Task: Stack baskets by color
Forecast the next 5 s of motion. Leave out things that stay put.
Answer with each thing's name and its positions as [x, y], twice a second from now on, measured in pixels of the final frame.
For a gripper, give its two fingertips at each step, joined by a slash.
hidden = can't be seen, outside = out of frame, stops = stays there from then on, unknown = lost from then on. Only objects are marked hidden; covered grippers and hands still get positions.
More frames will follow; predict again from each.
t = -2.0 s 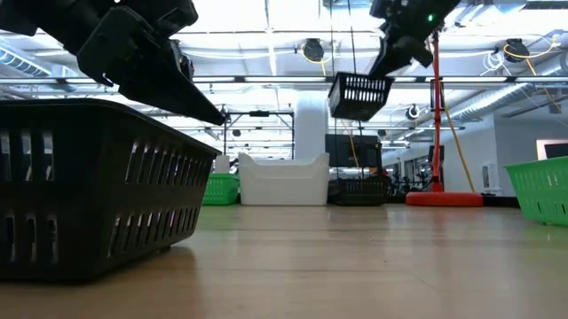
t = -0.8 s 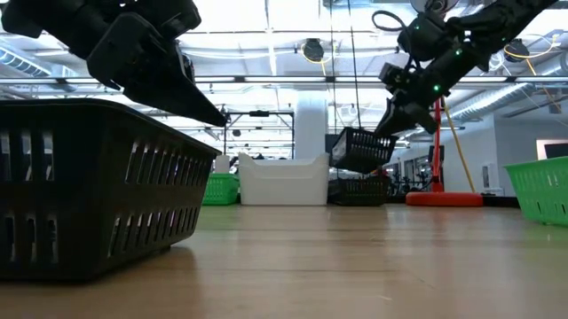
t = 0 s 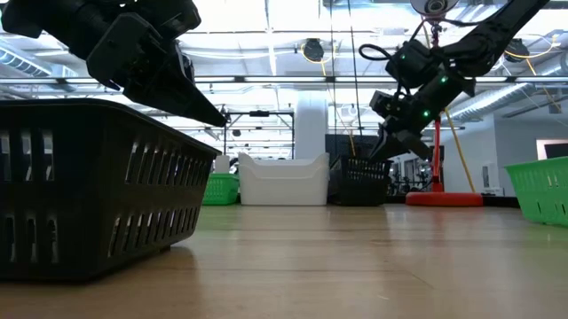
black slotted basket: [359, 176] [360, 179] [360, 181] [360, 187] stops
green slotted basket: [552, 191] [552, 191] [552, 191] [552, 191] [552, 191] [552, 191] [552, 191] [552, 191] [552, 191] [554, 188] [551, 179]
robot's left gripper: [226, 123]/[224, 122] [226, 123]/[224, 122] [225, 122]/[222, 121] [224, 121]/[220, 120] [224, 121]/[220, 120] [220, 117]/[215, 113] [201, 95]/[188, 89] [194, 94]/[182, 90] [193, 81]/[180, 73] [206, 68]/[197, 56] [207, 66]/[197, 55]
robot's right gripper: [372, 160]/[372, 159] [372, 160]/[371, 156] [369, 158]/[369, 156] [373, 162]/[373, 162] [364, 136]/[364, 136] [393, 90]/[392, 90] [433, 40]/[432, 43] [470, 14]/[468, 18] outside outside outside

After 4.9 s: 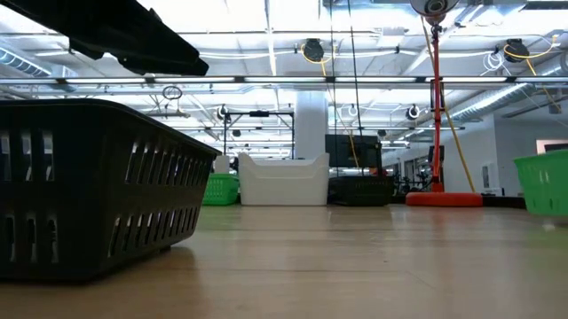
green slotted basket: [557, 183] [527, 163] [419, 92] [395, 91] [371, 90] [347, 89] [345, 91] [332, 80] [281, 61] [249, 76] [217, 90]
robot's left gripper: [207, 67]/[197, 55] [237, 7]/outside outside [309, 0]/outside [331, 39]/[335, 43] [329, 61]/[330, 63] [322, 76]/[322, 79] [314, 78]/[314, 79] [257, 44]/[257, 44] [212, 40]/[212, 40] [200, 85]/[199, 85]
robot's right gripper: outside outside [459, 73]/[459, 74] [419, 83]/[419, 83] [376, 72]/[376, 72] [370, 70]/[370, 70] [359, 62]/[359, 62] [352, 34]/[350, 40] outside outside outside

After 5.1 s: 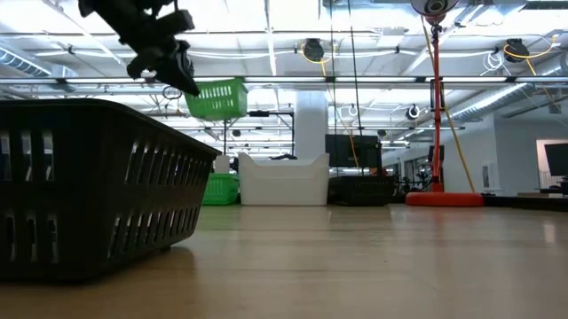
green slotted basket: [217, 99] [212, 119] [209, 147] [209, 156] [209, 165] [209, 174] [209, 182] stops
robot's left gripper: [199, 94]/[199, 94] [194, 115]/[194, 116] [194, 142]/[194, 143] [195, 150]/[195, 150] [195, 163]/[194, 164] [192, 164]/[190, 167] [197, 160]/[194, 166] [197, 135]/[196, 141] [171, 96]/[164, 94] [51, 96]/outside outside

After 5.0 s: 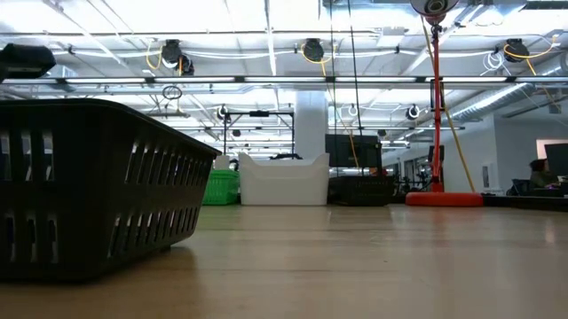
white plastic bin: hidden hidden hidden hidden [202, 96] [253, 65] [278, 71] [281, 108] [280, 139] [281, 143] [282, 146]
robot's left gripper: outside [2, 160]/outside [76, 164]/[63, 168] [77, 181]/[65, 186] [147, 127]/[147, 127] [248, 60]/[248, 60] [278, 67]/[278, 67] [279, 97]/[279, 97] [277, 142]/[277, 142] stops

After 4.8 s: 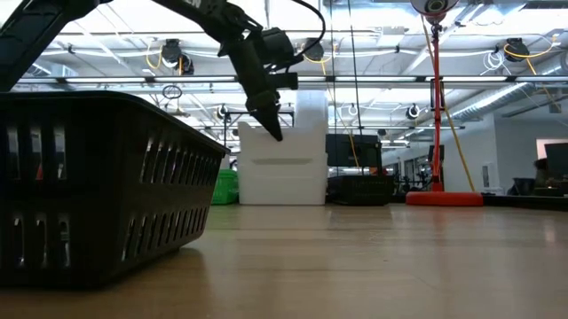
white plastic bin: [282, 145] [282, 146] [282, 147] [282, 147] [282, 147] [281, 137] [279, 137] [278, 150] [279, 158] [281, 163] [281, 168]
robot's left gripper: [281, 141]/[281, 141] [283, 140]/[282, 140] [282, 140]/[282, 141] [283, 148]/[282, 151] [281, 163]/[280, 167] [281, 153]/[281, 153] [276, 140]/[276, 140] [278, 144]/[278, 144] [280, 143]/[280, 143] [282, 141]/[282, 142] [288, 136]/[288, 139]

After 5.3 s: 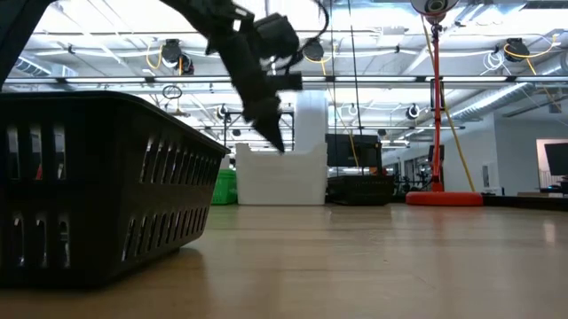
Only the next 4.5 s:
black slotted basket: [105, 188] [105, 188] [105, 188] [105, 188] [105, 188] [100, 189] [112, 176] [174, 148] [262, 100] [328, 79]
robot's left gripper: [285, 147]/[285, 150] [267, 182]/[268, 184] [271, 176]/[271, 177] [242, 102]/[242, 101] [174, 95]/[173, 94] [168, 94]/[167, 93] [181, 80]/[180, 79] stops
robot's right gripper: outside outside outside outside [322, 0]/[291, 20] [228, 66]/[199, 64] [208, 129]/[194, 122] [206, 113]/[205, 113] [296, 43]/[296, 43] [349, 25]/[349, 25]

